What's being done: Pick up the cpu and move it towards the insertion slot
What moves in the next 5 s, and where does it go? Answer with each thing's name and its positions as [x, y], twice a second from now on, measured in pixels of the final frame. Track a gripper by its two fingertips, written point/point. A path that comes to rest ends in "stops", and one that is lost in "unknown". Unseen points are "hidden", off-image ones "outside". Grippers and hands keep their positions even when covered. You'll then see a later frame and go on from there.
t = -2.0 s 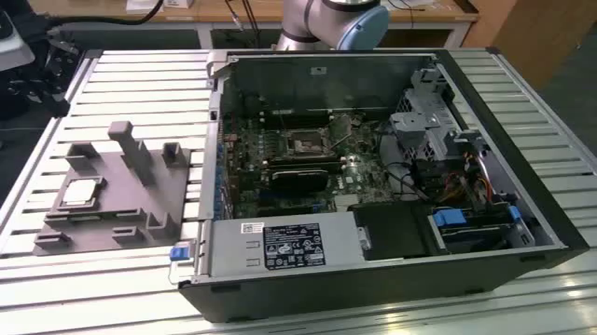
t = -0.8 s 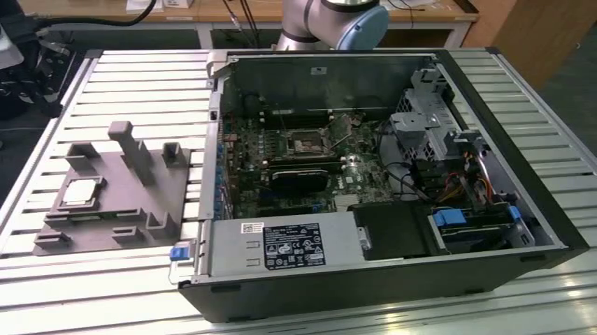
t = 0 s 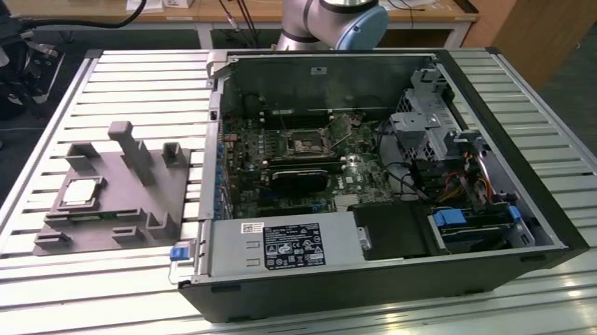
gripper: [47, 124]/[47, 124] [48, 126]/[43, 126] [57, 127]/[37, 128] [65, 128]/[31, 130] [71, 130]/[28, 132] [73, 133]/[30, 135] [74, 135]/[32, 137] [75, 137]/[33, 139] [76, 138]/[34, 141] stops

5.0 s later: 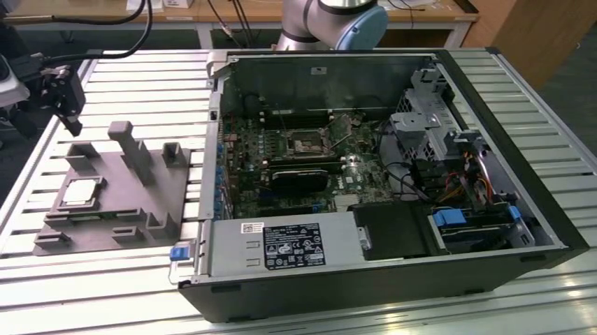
gripper: [78, 141]/[37, 143] [79, 142]/[38, 144] [80, 143]/[39, 146] [81, 144]/[40, 147] [81, 145]/[41, 148] [82, 146]/[42, 149] [83, 147]/[43, 150] [84, 149]/[44, 151] [84, 152]/[44, 154] [81, 155]/[41, 158] [80, 157]/[40, 160]

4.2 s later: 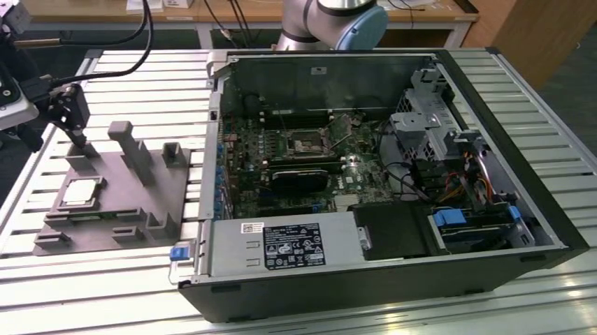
gripper: [82, 153]/[43, 156] [80, 156]/[40, 159] [80, 157]/[40, 160] [80, 159]/[41, 162] [81, 160]/[42, 163] [82, 162]/[43, 164] [83, 163]/[44, 166] [83, 164]/[45, 167] [84, 165]/[46, 168] stops

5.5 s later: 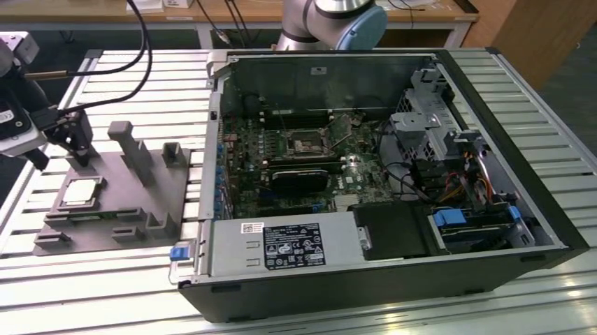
gripper: [86, 170]/[49, 173] [86, 173]/[49, 176] [87, 176]/[50, 179] [88, 179]/[52, 182] [90, 181]/[54, 184] [92, 184]/[56, 187] [94, 185]/[58, 188] [95, 187]/[60, 190] [95, 188]/[60, 192] [97, 191]/[62, 195] [97, 192]/[63, 196]

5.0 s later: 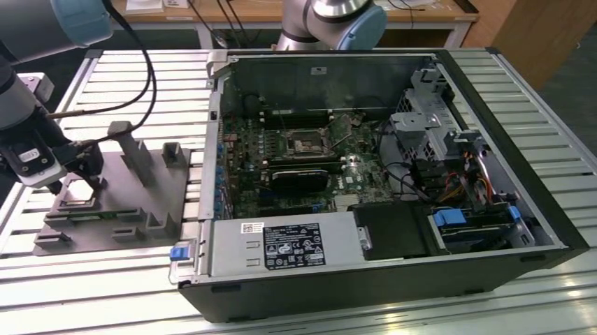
silver square CPU: [80, 192] [80, 192] [80, 192] [80, 192] [79, 191] [78, 191] [78, 190] [76, 189] [75, 187] stops

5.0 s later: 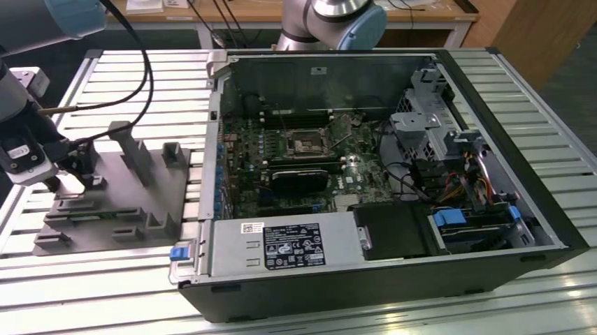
silver square CPU: [71, 184] [70, 184] [70, 183] [69, 182] [68, 182] [67, 181] [66, 180] [65, 179] [64, 177] stops
gripper: [90, 191]/[62, 194] [90, 191]/[61, 193] [89, 190]/[60, 193] [89, 190]/[60, 192] [88, 189]/[59, 192] [87, 188]/[58, 191] [87, 187]/[58, 190] [86, 186]/[57, 189] [84, 185]/[55, 187] [83, 183]/[53, 186] [81, 182]/[51, 184]

